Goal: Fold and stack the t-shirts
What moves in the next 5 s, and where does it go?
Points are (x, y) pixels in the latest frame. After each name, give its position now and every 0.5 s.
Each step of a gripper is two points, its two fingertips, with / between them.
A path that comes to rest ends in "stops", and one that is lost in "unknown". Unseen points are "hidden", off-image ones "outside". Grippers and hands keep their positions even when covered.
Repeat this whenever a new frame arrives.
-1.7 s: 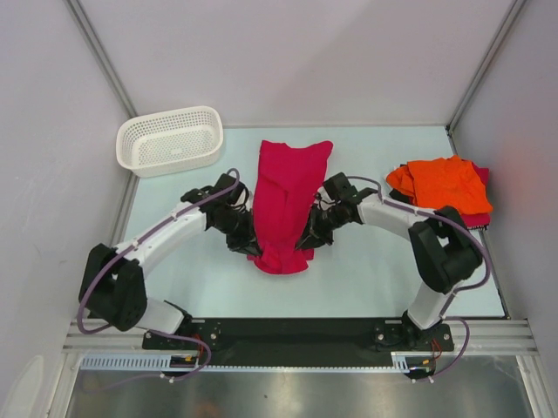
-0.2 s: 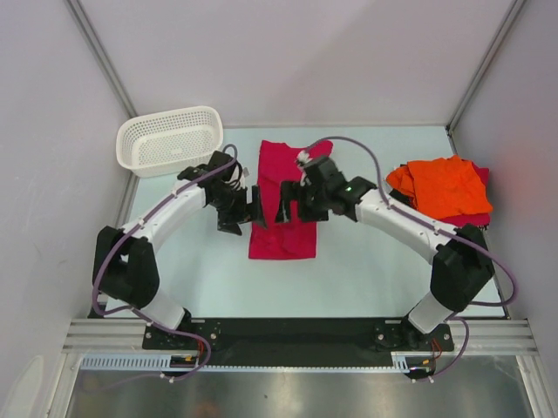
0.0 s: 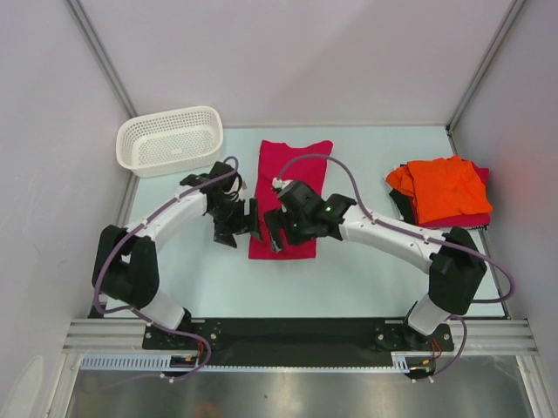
robot's left gripper: (237, 245)/(261, 239) (209, 241)/(233, 229) (190, 234)/(213, 219) (190, 238)/(213, 224) (191, 244)/(215, 230) (198, 244)/(215, 233) (237, 216)/(237, 216) (268, 209)/(268, 209) (275, 199)/(275, 199) (263, 198)/(263, 198) (225, 208)/(245, 196)
robot's right gripper: (273, 246)/(298, 237) (282, 256)/(304, 240) (275, 250)/(289, 238) (284, 234)/(286, 233) (281, 207)/(299, 193) (304, 197)/(305, 196) (295, 212)/(295, 212) (283, 225)/(283, 225) (306, 216)/(306, 216) (331, 199)/(331, 199) (330, 218)/(340, 222)

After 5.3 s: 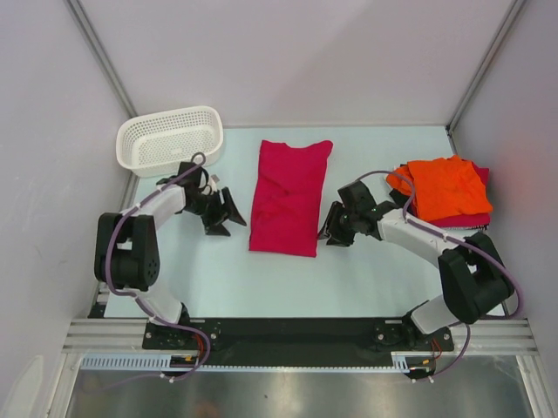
robot's left gripper: (231, 233)/(245, 224) (252, 206)/(256, 204) (257, 212)/(261, 210) (262, 196)/(262, 196) (242, 204)/(264, 195) (231, 240)/(253, 230) (254, 237)/(269, 231) (263, 248)/(263, 248) (258, 254)/(258, 254) (268, 219)/(268, 219) (274, 203)/(274, 203)
robot's right gripper: (318, 237)/(327, 242) (307, 233)/(316, 237) (307, 232)/(316, 236) (308, 232)/(316, 237) (307, 234)/(316, 239) (309, 247)/(317, 251) (298, 242)/(306, 247) (303, 250)/(303, 250) (305, 254)/(305, 254) (308, 217)/(308, 217) (309, 198)/(309, 198)

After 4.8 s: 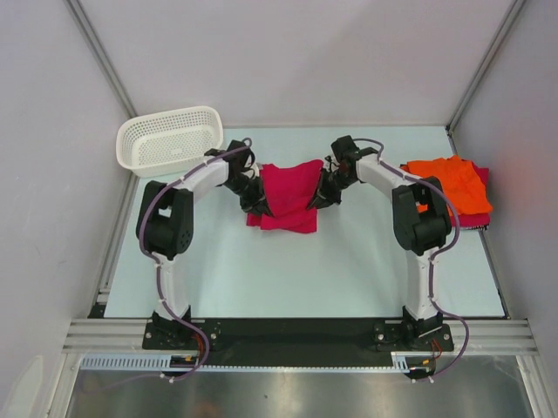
robot's left gripper: (272, 218)/(272, 218) (262, 201)/(280, 187) (256, 194)/(274, 178) (236, 175)/(257, 164) (232, 193)/(254, 183) (224, 197)/(246, 186) (229, 196)/(249, 185) (261, 176)/(282, 166) (252, 171)/(272, 161) (261, 174)/(273, 167) (264, 166)/(264, 166)
robot's right gripper: (309, 209)/(309, 209) (303, 187)/(310, 192) (302, 173)/(322, 183) (312, 186)/(312, 186) (283, 235)/(283, 235) (278, 183)/(278, 183) (297, 176)/(297, 176) (324, 176)/(324, 176) (325, 185)/(325, 185) (330, 186)/(330, 186) (330, 187)/(330, 187)

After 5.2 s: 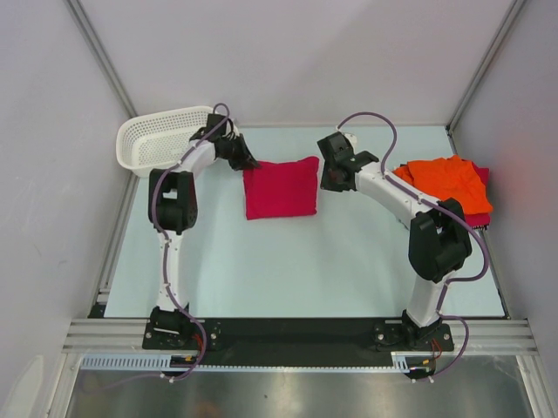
robot's left gripper: (259, 167)/(259, 167) (250, 168)/(250, 168) (234, 176)/(249, 166) (264, 168)/(264, 168) (262, 184)/(262, 184) (246, 177)/(247, 177) (288, 172)/(307, 166) (353, 218)/(373, 214) (375, 222)/(392, 210) (266, 126)/(278, 110) (239, 157)/(252, 141)
robot's right gripper: (329, 187)/(329, 187) (322, 189)/(322, 189) (314, 179)/(314, 179) (284, 164)/(284, 164) (286, 175)/(286, 175) (321, 156)/(321, 156) (361, 125)/(393, 134) (390, 167)/(423, 179) (414, 190)/(444, 205) (389, 210)/(420, 215) (358, 218)/(380, 205)

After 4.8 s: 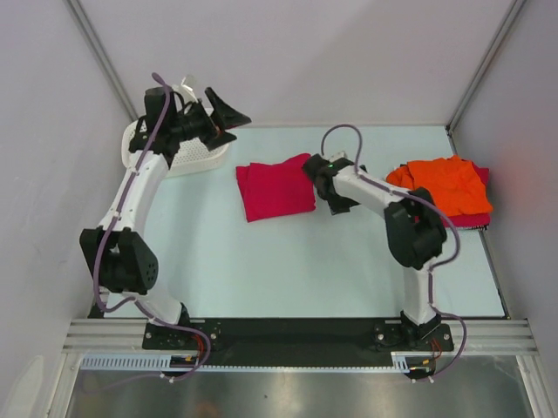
orange t-shirt: (441, 185) (441, 185) (441, 187) (444, 188) (421, 188) (396, 187) stops
folded dark pink t-shirt: (450, 197) (450, 197) (450, 197) (452, 196) (428, 197) (403, 197) stops
black t-shirt: (439, 202) (439, 202) (439, 202) (441, 202) (418, 202) (392, 202) stops
robot's left gripper: (236, 135)/(249, 119) (240, 178)/(254, 162) (241, 177)/(254, 162) (241, 176)/(254, 162) (240, 176)/(254, 162) (241, 178)/(254, 163) (239, 181)/(253, 167) (228, 201)/(247, 186) (227, 214)/(246, 198) (231, 208)/(249, 192) (249, 199)/(266, 182)
robot's right gripper: (352, 209)/(377, 199) (386, 220)/(403, 203) (398, 220)/(409, 209) (418, 220)/(418, 220) (391, 214)/(391, 214) (360, 218)/(361, 217) (327, 224)/(350, 209) (304, 197)/(333, 197) (290, 180)/(312, 190) (295, 175)/(317, 185) (302, 176)/(323, 186)

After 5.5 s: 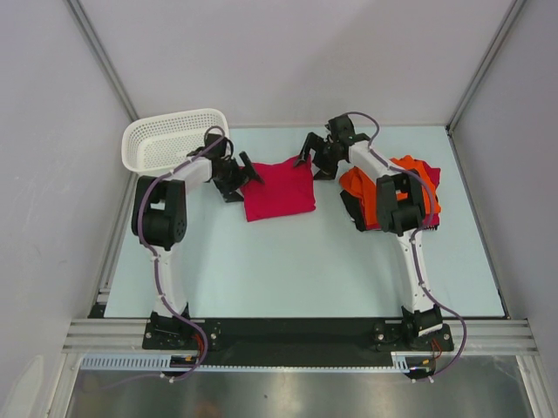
crimson t-shirt: (277, 188) (278, 188) (278, 188) (278, 191) (278, 194) (296, 182) (314, 171) (347, 174) (380, 177) (392, 184) (413, 179)
white plastic basket: (176, 144) (179, 145) (182, 146) (186, 147) stops
robot's left gripper: (243, 199)/(262, 184) (236, 197)/(256, 182) (251, 191)/(270, 177) (263, 186)/(263, 186) (258, 189)/(258, 189) (256, 176)/(256, 176) (287, 165)/(287, 165) (331, 172)/(331, 172) (359, 168)/(359, 168) (378, 174)/(378, 174) (376, 185)/(382, 180)
robot's right gripper: (294, 168)/(313, 179) (288, 165)/(306, 177) (286, 164)/(304, 176) (299, 178)/(300, 179) (297, 178)/(297, 178) (301, 167)/(301, 167) (336, 155)/(337, 155) (380, 161)/(380, 161) (405, 162)/(405, 162) (425, 164)/(425, 164) (425, 173)/(425, 173)

